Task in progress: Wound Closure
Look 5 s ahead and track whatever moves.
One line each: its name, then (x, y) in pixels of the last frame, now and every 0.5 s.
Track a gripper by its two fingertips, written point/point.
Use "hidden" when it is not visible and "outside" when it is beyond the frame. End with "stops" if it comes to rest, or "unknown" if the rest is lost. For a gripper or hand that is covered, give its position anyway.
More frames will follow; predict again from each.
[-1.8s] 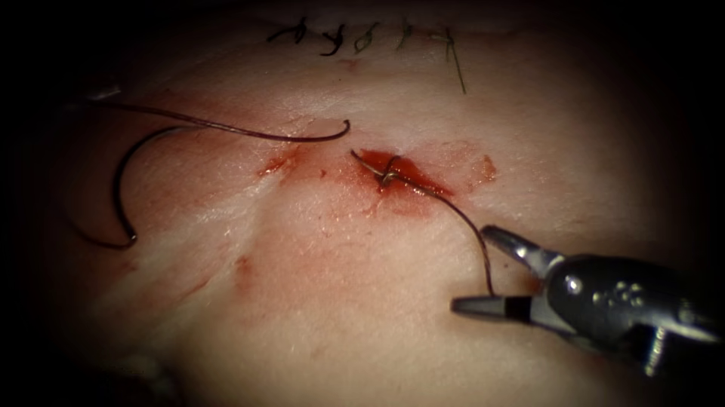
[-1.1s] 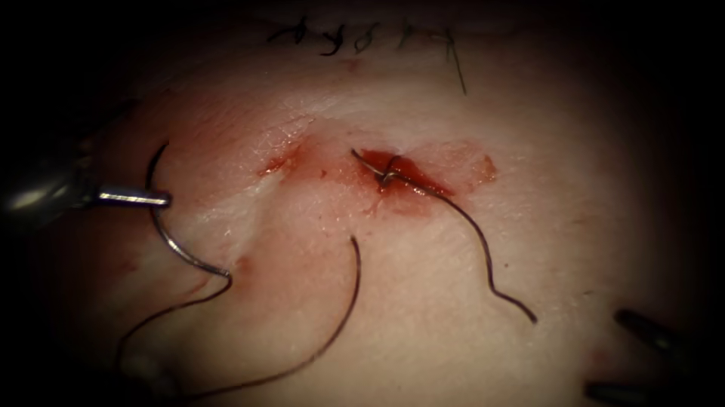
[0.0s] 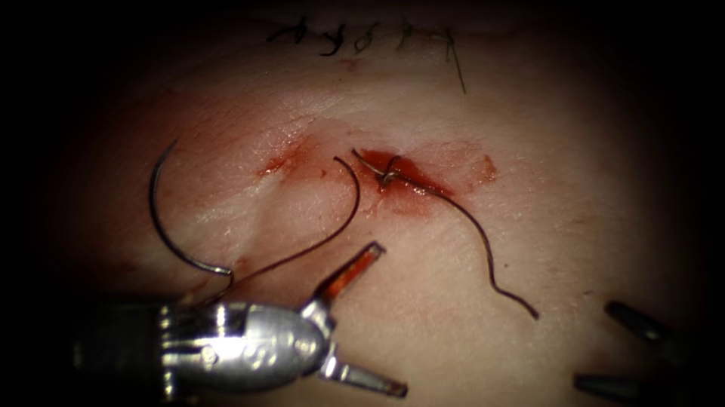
short brown suture piece: (480, 243) (480, 243) (480, 243) (480, 243) (432, 192) (366, 135) (358, 135) (352, 135) (347, 135) (344, 132) (321, 122)
left gripper: (381, 246)/(406, 390) (526, 259)/(546, 373) (527, 254)/(538, 347) (543, 285)/(545, 302) (447, 205)/(451, 223) (342, 103)/(347, 119) (339, 104)/(344, 121) (339, 108)/(344, 127) (337, 112)/(342, 132) (338, 107)/(344, 128) (315, 99)/(319, 119)
right gripper: (607, 306)/(574, 382) (665, 303)/(633, 374) (663, 310)/(630, 383) (657, 311)/(625, 383) (571, 263)/(537, 339) (434, 125)/(402, 190) (385, 113)/(357, 170) (354, 112)/(327, 167) (337, 112)/(309, 166) (327, 112)/(298, 155) (318, 119)/(313, 133)

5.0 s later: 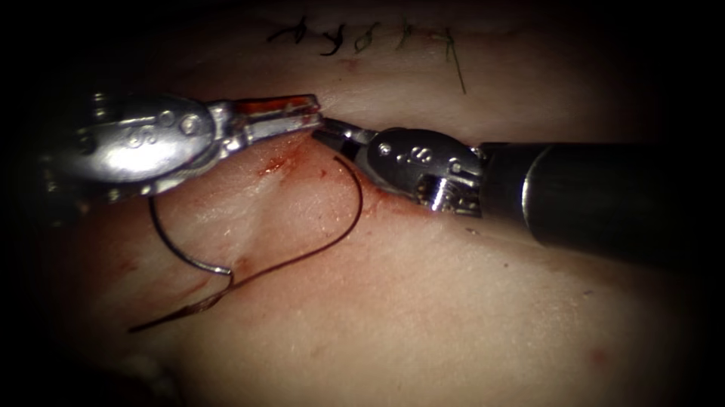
short brown suture piece: (321, 122) (198, 85) hidden (162, 69) (175, 78) (188, 95) (200, 118) (211, 136) stops
left gripper: (315, 99)/(319, 119) (194, 62)/(198, 79) outside (143, 72)/(141, 81) (195, 93)/(195, 100) (193, 114)/(197, 140) (155, 135)/(165, 195) (127, 157)/(138, 238) (141, 177)/(130, 233) (156, 173)/(128, 214) (171, 171)/(149, 190)
right gripper: (318, 119)/(313, 133) (505, 105)/(472, 161) (624, 153)/(592, 202) (574, 162)/(540, 214) (562, 168)/(528, 221) (556, 174)/(522, 227) (554, 179)/(520, 233) (552, 184)/(518, 238) stops

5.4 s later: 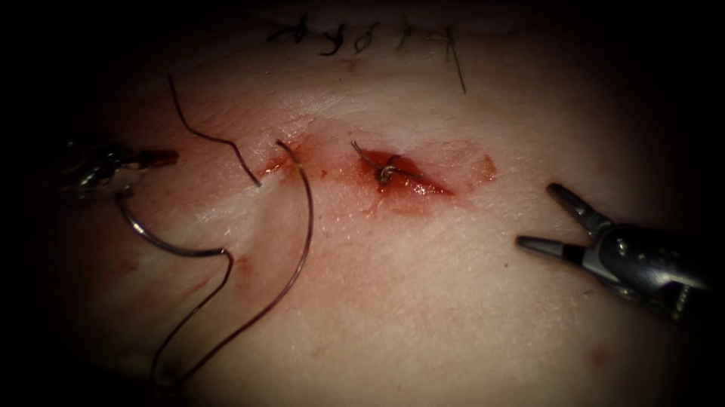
curved suture needle: (148, 223) (134, 223) (134, 223) (135, 225) (140, 218) (152, 180) (192, 141) (283, 151) (338, 173) (356, 181) (375, 190)
long brown suture thread: (236, 289) (224, 285) (224, 285) (223, 285) (212, 278) (208, 264) (229, 227) (294, 247) (358, 282) (408, 295) (458, 308)
left gripper: (177, 156)/(135, 190) (143, 111)/(110, 142) (128, 167)/(93, 217) (128, 196)/(94, 236) (138, 192)/(124, 217) (143, 166)/(129, 194) (189, 155)/(190, 184) (285, 178)/(294, 206) (335, 195)/(342, 222) (344, 199)/(350, 225) (353, 202)/(358, 227)
right gripper: (549, 187)/(515, 241) (545, 190)/(512, 243) (543, 192)/(509, 245) (541, 192)/(508, 246) (540, 193)/(507, 247) (540, 194)/(507, 248) (520, 192)/(484, 249) (442, 180)/(404, 249) (396, 173)/(363, 239) (390, 172)/(369, 223) (385, 171)/(374, 208)

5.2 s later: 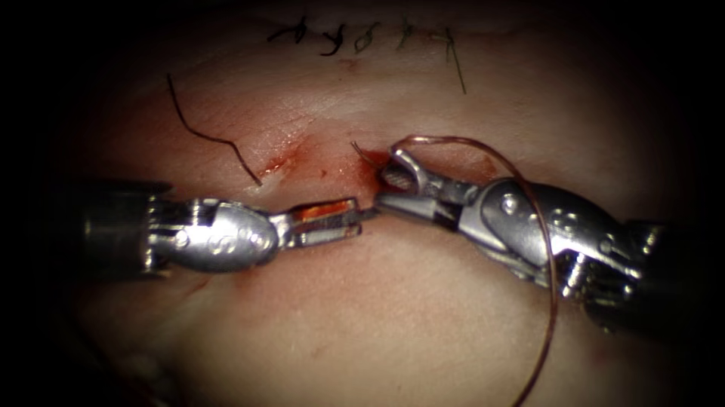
curved suture needle: (382, 193) (397, 206) (381, 227) (355, 241) (337, 245) (337, 236) (351, 231) (365, 226) (370, 224) (369, 224) (366, 214)
long brown suture thread: (478, 313) (531, 320) (540, 330) (519, 337) (498, 341) (498, 322) (511, 286) (525, 251) (522, 232) (515, 232) (510, 228)
left gripper: (357, 203)/(361, 228) (321, 176)/(315, 246) (336, 186)/(326, 261) (358, 216)/(357, 271) (358, 237)/(362, 266) (369, 233)/(366, 256) (381, 232)/(381, 253) (393, 230)/(395, 251) (399, 233)/(402, 250) (398, 233)/(401, 251) (389, 231)/(392, 249)
right gripper: (383, 171)/(376, 201) (403, 176)/(398, 207) (384, 196)/(386, 228) (355, 212)/(361, 244) (343, 211)/(351, 263) (353, 185)/(356, 267) (370, 163)/(359, 242) (388, 140)/(361, 217) (377, 136)/(350, 211) (360, 124)/(333, 206) (348, 144)/(335, 179)

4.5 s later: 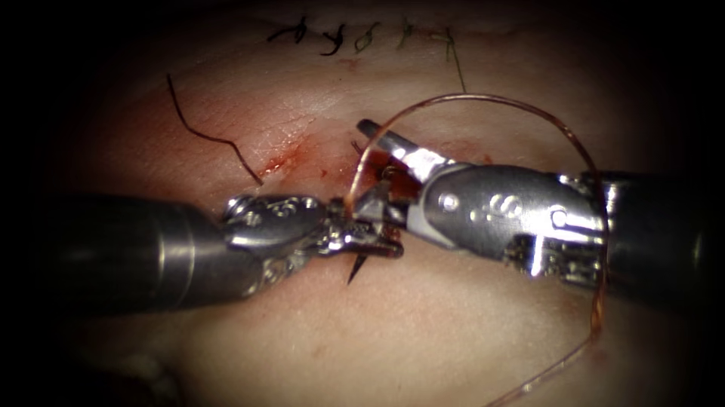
curved suture needle: (369, 224) (366, 214) (402, 174) (439, 135) (450, 106) (432, 105) (426, 119) (421, 135) (421, 146) (415, 183) (408, 219)
long brown suture thread: (515, 232) (510, 228) (523, 206) (536, 184) (531, 166) (509, 160) (501, 170) (495, 195) (497, 209) (478, 256) (459, 303)
left gripper: (398, 233)/(401, 251) (389, 231)/(392, 249) (400, 225)/(405, 253) (412, 218)/(419, 257) (421, 208)/(428, 245) (421, 205)/(424, 228) (413, 216)/(416, 235) (408, 215)/(411, 235) stops
right gripper: (360, 124)/(333, 206) (348, 144)/(335, 179) (379, 108)/(369, 140) (410, 72)/(402, 102) (417, 49)/(412, 77) (399, 55)/(395, 83) (393, 74)/(393, 101) (391, 87)/(392, 113) (393, 99)/(393, 125) (386, 145)/(384, 171) (379, 192)/(374, 218)

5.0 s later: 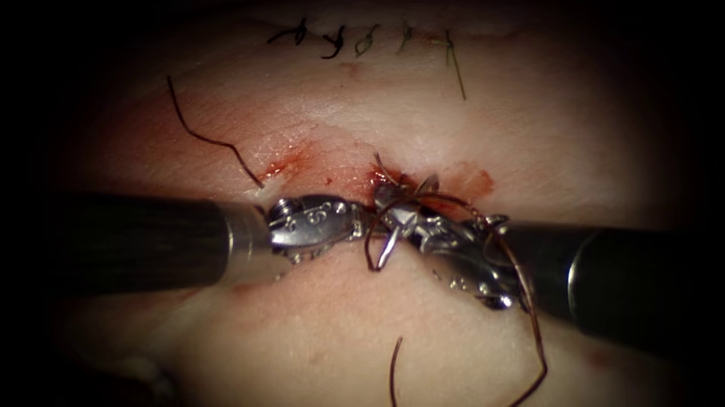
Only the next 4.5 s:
curved suture needle: (408, 219) (405, 227) (404, 230) (405, 233) (404, 235) (404, 233) (415, 218) (427, 200) (437, 186) (447, 171)
long brown suture thread: (459, 303) (461, 302) (468, 291) (470, 291) (469, 295) (472, 293) (489, 281) (512, 259) (533, 234) (553, 209)
left gripper: (406, 213)/(409, 233) (407, 213)/(411, 233) (408, 214)/(411, 234) (408, 214)/(411, 234) (409, 216)/(411, 235) (410, 219)/(412, 237) (413, 226)/(416, 241) (418, 228)/(419, 242) (421, 228)/(422, 240) (424, 227)/(424, 238)
right gripper: (379, 192)/(374, 218) (375, 200)/(372, 224) (379, 202)/(374, 225) (384, 203)/(378, 225) (384, 205)/(379, 228) (386, 201)/(379, 226) (397, 174)/(390, 201) (410, 152)/(402, 178) (418, 139)/(409, 165) (426, 126)/(415, 152)

